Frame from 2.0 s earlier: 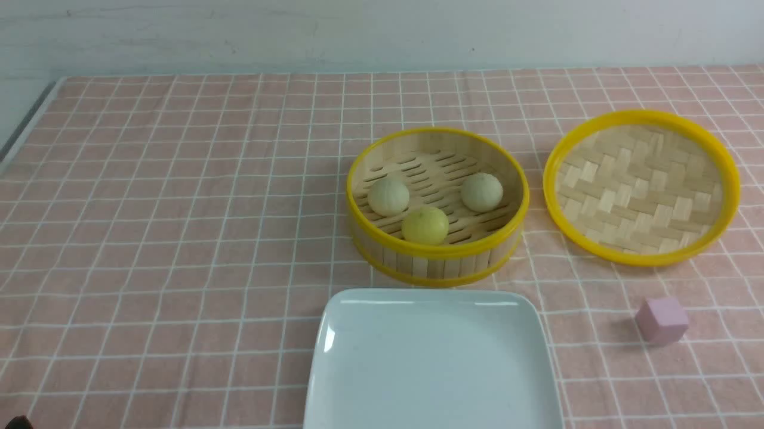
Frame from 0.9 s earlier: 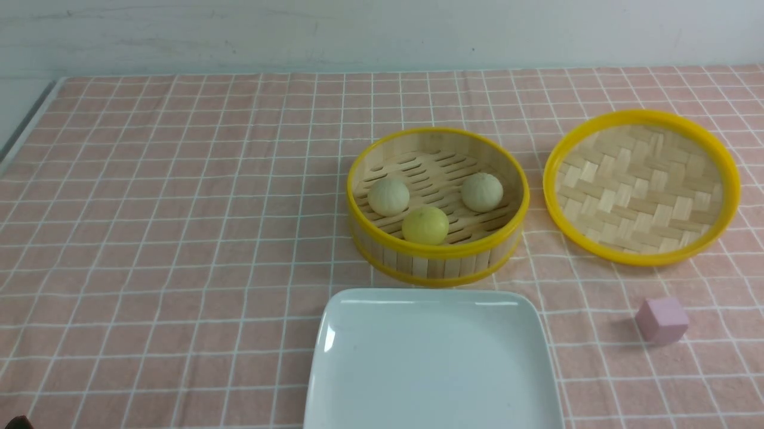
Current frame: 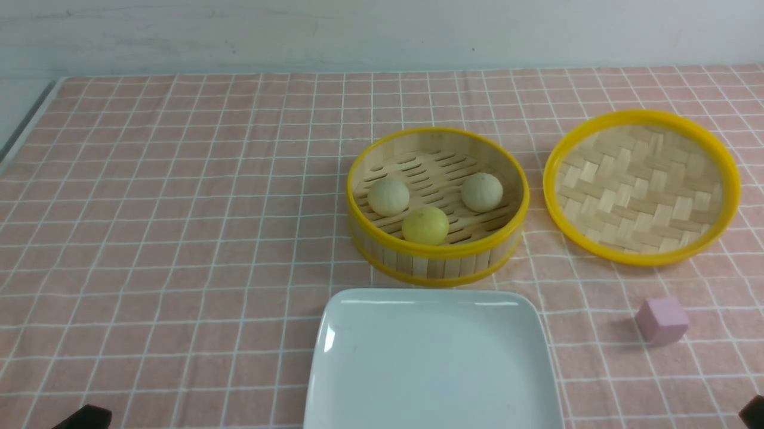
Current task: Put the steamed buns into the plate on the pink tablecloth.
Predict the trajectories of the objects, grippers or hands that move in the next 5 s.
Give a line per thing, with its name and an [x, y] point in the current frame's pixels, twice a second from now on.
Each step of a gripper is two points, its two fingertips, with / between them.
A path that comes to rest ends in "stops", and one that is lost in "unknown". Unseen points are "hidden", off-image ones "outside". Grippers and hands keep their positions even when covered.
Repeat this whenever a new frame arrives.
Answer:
pale white steamed bun: [481, 192] [481, 192] [481, 192] [481, 192] [481, 192] [483, 205] [491, 271] [499, 337] [499, 369] [495, 375] [495, 375]
robot's left gripper: outside/[92, 417] [78, 412]/[81, 406] outside outside outside outside/[120, 427] outside/[120, 427] outside outside outside [99, 375]/[101, 374]
robot's right gripper: [751, 409]/[762, 421] outside outside [615, 372]/[616, 372] [507, 205]/[515, 203] [470, 197]/[493, 193] [493, 178]/[496, 177] [536, 287]/[539, 286] [490, 376]/[499, 367] [554, 344]/[581, 316] outside

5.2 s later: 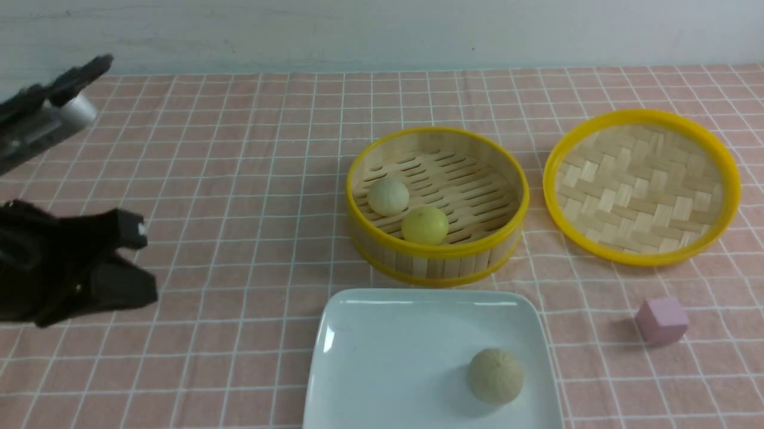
yellow steamed bun: [425, 226] [425, 226] [425, 226] [417, 201] [408, 176] [333, 157] [344, 247] [377, 363] stops
robot's left gripper: [143, 296]/[143, 296] [371, 260]/[373, 260] [424, 198]/[452, 205] [418, 215]/[443, 222] [409, 165]/[411, 166] [310, 61]/[312, 62] [365, 328]/[368, 329] [365, 322]/[402, 324] [408, 184]/[409, 184] [379, 179]/[406, 179] [395, 169]/[397, 169]

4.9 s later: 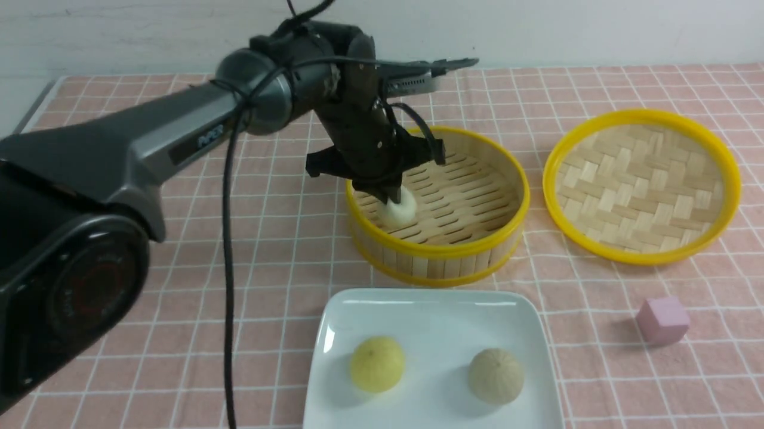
pale white steamed bun: [396, 205] [407, 214] [432, 337] [436, 342] stops
robot's left gripper: [396, 193]/[398, 193] [422, 235]/[424, 236] [434, 328]/[438, 328] [425, 320]/[457, 327] [417, 318]/[453, 327] [423, 321]/[445, 326] [422, 321]/[445, 326] [414, 314]/[437, 321] [408, 302]/[431, 310] [406, 219]/[407, 219] [317, 109]/[317, 109]

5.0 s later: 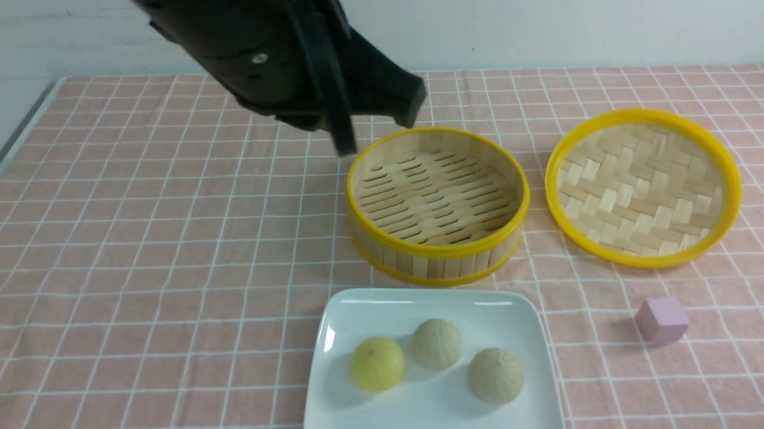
robot's left gripper: [326, 108]/[326, 108] [138, 225]/[140, 226] outside [166, 381]/[168, 382] [219, 387]/[222, 390] [213, 408]/[217, 411] [71, 376]/[78, 376] outside outside stops

